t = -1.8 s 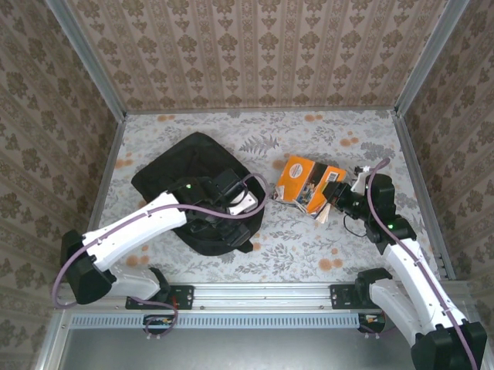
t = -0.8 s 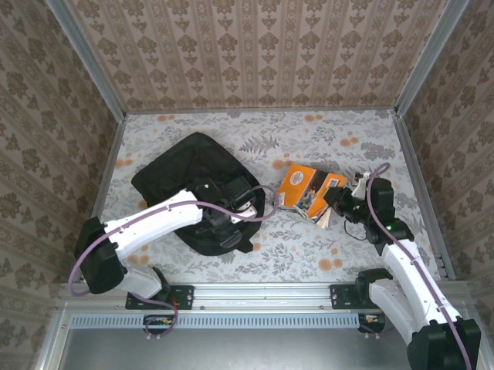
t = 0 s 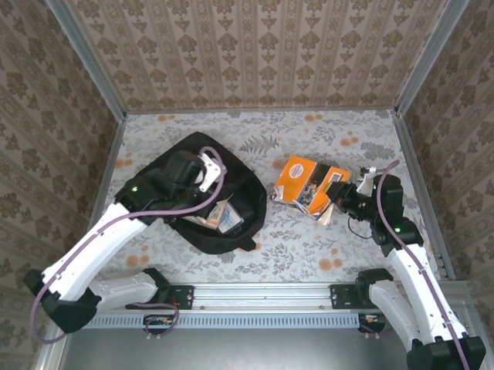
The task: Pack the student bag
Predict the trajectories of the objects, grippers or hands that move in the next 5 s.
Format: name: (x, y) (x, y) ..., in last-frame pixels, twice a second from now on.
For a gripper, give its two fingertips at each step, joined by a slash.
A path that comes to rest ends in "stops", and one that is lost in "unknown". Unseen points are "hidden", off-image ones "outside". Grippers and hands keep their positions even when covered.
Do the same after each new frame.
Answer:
black backpack: (204, 193) (211, 197) (210, 198) (209, 195) (209, 195) (209, 195) (209, 195) (209, 195) (216, 195) (252, 190) (259, 189)
orange book: (310, 187) (283, 186) (251, 201) (234, 202) (227, 197) hidden hidden hidden hidden hidden hidden
robot's left gripper: (213, 193)/(213, 193) (192, 179)/(192, 179) (192, 176)/(192, 176) (197, 175)/(197, 175) (203, 178)/(203, 178) (194, 173)/(215, 179) (149, 194)/(176, 185) (134, 228)/(158, 207) (150, 235)/(171, 214) (174, 206)/(197, 193) (174, 205)/(196, 192)
robot's right gripper: (325, 188)/(327, 189) (304, 181)/(304, 183) (275, 193)/(276, 195) (261, 193)/(262, 195) (232, 181)/(233, 183) (225, 179)/(234, 191) (258, 166)/(270, 178) (261, 163)/(279, 169) (263, 184)/(263, 184) (305, 184)/(313, 188) (255, 207)/(265, 196)

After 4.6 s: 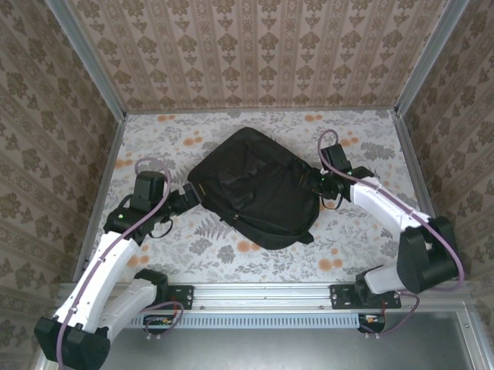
robot's left gripper: (176, 205)/(199, 192) (176, 203)/(197, 192) (216, 211)/(231, 211) (224, 212)/(237, 214) (228, 214)/(238, 217) (232, 215)/(232, 215) (234, 218)/(235, 218) (230, 216)/(235, 218) (227, 219)/(233, 221) (185, 202)/(202, 199) (165, 206)/(185, 200)
robot's right gripper: (304, 183)/(315, 188) (248, 214)/(256, 201) (266, 192)/(277, 183) (274, 193)/(283, 186) (270, 195)/(279, 190) (268, 200)/(276, 196) (252, 212)/(260, 213) (235, 214)/(242, 220) (236, 215)/(243, 221) (235, 225)/(249, 227) (229, 231)/(246, 235)

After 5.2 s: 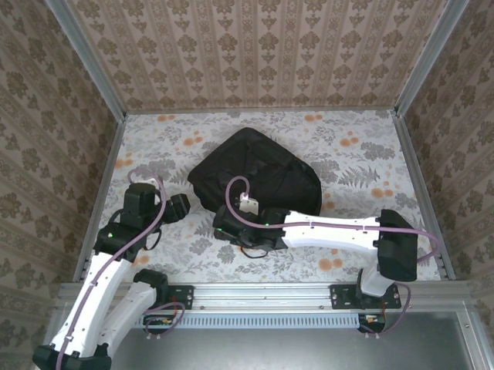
black backpack: (259, 189) (259, 189) (259, 189) (260, 188) (260, 188) (261, 188) (262, 188) (260, 188) (259, 187) (255, 182) (252, 180)
robot's left gripper: (163, 205)/(183, 200) (163, 205)/(184, 200) (164, 206)/(184, 201) (169, 209)/(191, 201) (188, 206)/(204, 194) (203, 198)/(212, 189) (210, 192)/(210, 192) (208, 191)/(208, 191) (204, 190)/(204, 190) (204, 164)/(209, 162) (196, 187)/(207, 177)
robot's right gripper: (222, 229)/(239, 234) (222, 226)/(235, 230) (229, 224)/(229, 224) (241, 223)/(241, 223) (245, 219)/(246, 219) (243, 220)/(244, 220) (246, 223)/(247, 223) (256, 225)/(256, 225) (272, 233)/(272, 233) (248, 224)/(248, 224) (228, 216)/(229, 216)

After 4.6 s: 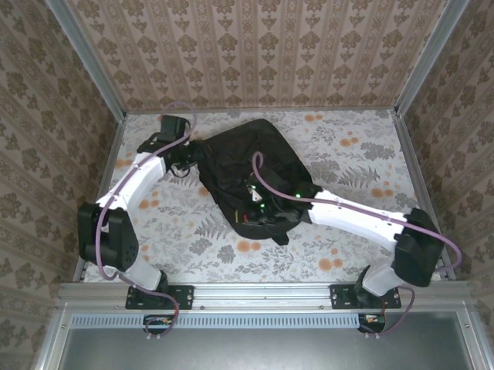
black backpack: (254, 180) (252, 180) (252, 180) (251, 180) (248, 181) (248, 181) (248, 181) (243, 183) (238, 186) stops
robot's left gripper: (195, 160)/(207, 153) (203, 196)/(213, 186) (215, 197)/(218, 194) (210, 196)/(210, 196) (200, 199)/(207, 193) (213, 212)/(219, 207) (217, 211)/(220, 208) (210, 209)/(210, 209) (201, 208)/(201, 208) (195, 215)/(204, 207) (209, 226)/(213, 222)
robot's right gripper: (238, 220)/(239, 220) (228, 217)/(228, 217) (228, 218)/(228, 218) (229, 220)/(229, 220) (232, 224)/(233, 224) (227, 225)/(228, 225) (227, 225)/(228, 225) (225, 228)/(225, 228) (228, 231)/(228, 231) (218, 228)/(218, 229) (217, 229)/(217, 229)

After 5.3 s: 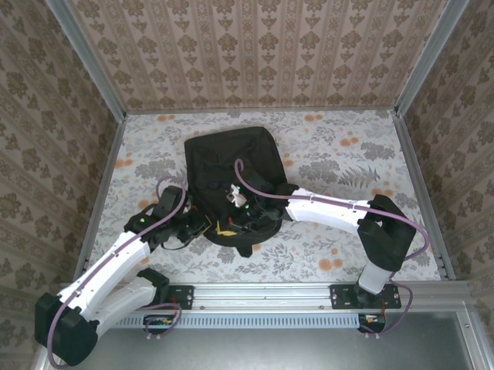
black backpack: (235, 186) (233, 187) (229, 189) (226, 189) (223, 189) (221, 188) (220, 187) (220, 185) (219, 184) (217, 182) (215, 181)
robot's left gripper: (208, 224)/(208, 224) (201, 223)/(201, 223) (192, 222)/(192, 222) (178, 221)/(192, 210) (185, 237)/(191, 229) (181, 223)/(181, 222) (173, 216)/(175, 215) (178, 222)/(186, 212) (188, 223)/(189, 221) (176, 218)/(176, 217) (170, 216)/(170, 215)
robot's right gripper: (219, 232)/(219, 232) (224, 236)/(224, 236) (230, 234)/(230, 234) (206, 231)/(206, 231) (200, 233)/(201, 233) (205, 232)/(205, 232) (207, 229)/(207, 229) (207, 227)/(207, 227) (206, 227)/(206, 227) (205, 229)/(206, 229) (215, 227)/(215, 227)

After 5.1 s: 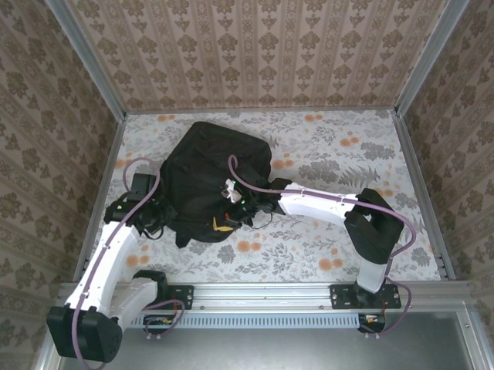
black backpack: (215, 181) (211, 179) (211, 179) (211, 179) (211, 179) (209, 178) (207, 177) stops
robot's left gripper: (168, 215)/(169, 215) (155, 205)/(167, 194) (179, 223)/(188, 211) (181, 222)/(184, 218) (180, 221)/(180, 221) (175, 220)/(175, 220) (158, 211)/(168, 203) (173, 224)/(182, 211) (175, 232)/(182, 219) (182, 227)/(186, 219) (181, 223)/(182, 222)
robot's right gripper: (216, 227)/(216, 227) (199, 222)/(199, 222) (198, 221)/(199, 222) (198, 225)/(198, 225) (207, 230)/(207, 230) (216, 224)/(217, 224) (194, 216)/(194, 216) (194, 217)/(194, 218) (194, 217)/(194, 217) (196, 218)/(196, 219) (201, 222)/(202, 222)

